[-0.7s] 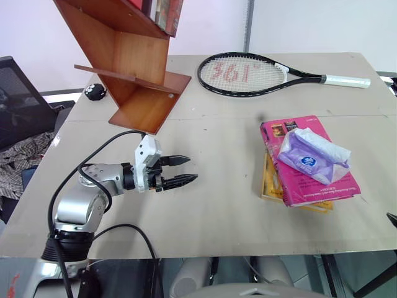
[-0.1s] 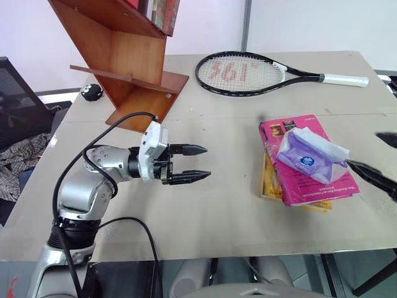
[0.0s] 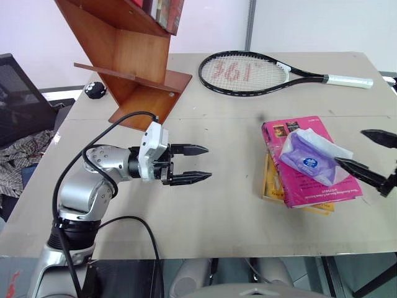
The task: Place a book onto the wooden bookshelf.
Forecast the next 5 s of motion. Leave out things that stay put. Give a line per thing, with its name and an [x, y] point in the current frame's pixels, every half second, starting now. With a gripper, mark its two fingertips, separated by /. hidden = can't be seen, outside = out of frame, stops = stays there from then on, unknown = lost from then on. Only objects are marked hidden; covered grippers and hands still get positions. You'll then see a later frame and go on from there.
purple and white tissue pack: [314, 156] [318, 154] [323, 153] [361, 150] [379, 156] [381, 158] stops
pink book: [308, 160] [308, 160] [308, 160] [308, 160] [308, 160] [308, 160] [308, 160] [308, 160] [302, 160] [287, 159] [290, 159]
left gripper: [209, 150]/[212, 174] [215, 148]/[218, 174] [221, 147]/[224, 174] [239, 125]/[244, 154] [245, 123]/[252, 149] [239, 139]/[245, 157] [250, 144]/[260, 153] [244, 143]/[249, 158] [225, 147]/[224, 172] [216, 155]/[217, 179] [231, 155]/[234, 172]
right gripper: [334, 158]/[360, 131] [329, 154]/[349, 138] [325, 150]/[337, 145] [368, 147]/[378, 144] [380, 164]/[393, 160] [374, 194]/[396, 184] [366, 193]/[381, 184] [349, 167]/[356, 161] [344, 158]/[348, 155] [328, 163]/[332, 160] [351, 190]/[367, 173]

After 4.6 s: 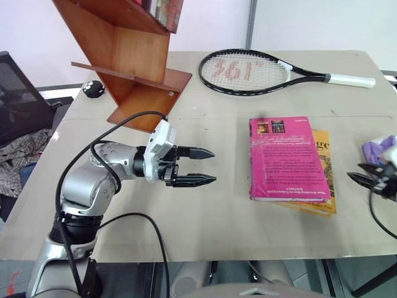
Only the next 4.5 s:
pink book: [287, 159] [291, 159] [296, 159] [298, 158] [289, 119] [233, 45] [148, 29] [124, 58] [115, 69] [115, 69]
left gripper: [215, 155]/[217, 179] [235, 155]/[239, 170] [256, 156]/[260, 161] [270, 155]/[275, 153] [253, 125]/[259, 126] [194, 52]/[198, 65] [128, 19]/[127, 39] [126, 49]/[127, 66] [124, 59]/[129, 97] [198, 92]/[202, 135]
right gripper: [347, 173]/[357, 164] [352, 194]/[370, 175] [357, 215]/[383, 187] [359, 230]/[390, 194] [344, 210]/[371, 173] [335, 175]/[357, 139] [335, 156]/[356, 122] [335, 159]/[357, 121] [334, 157]/[357, 119] [328, 152]/[347, 118]

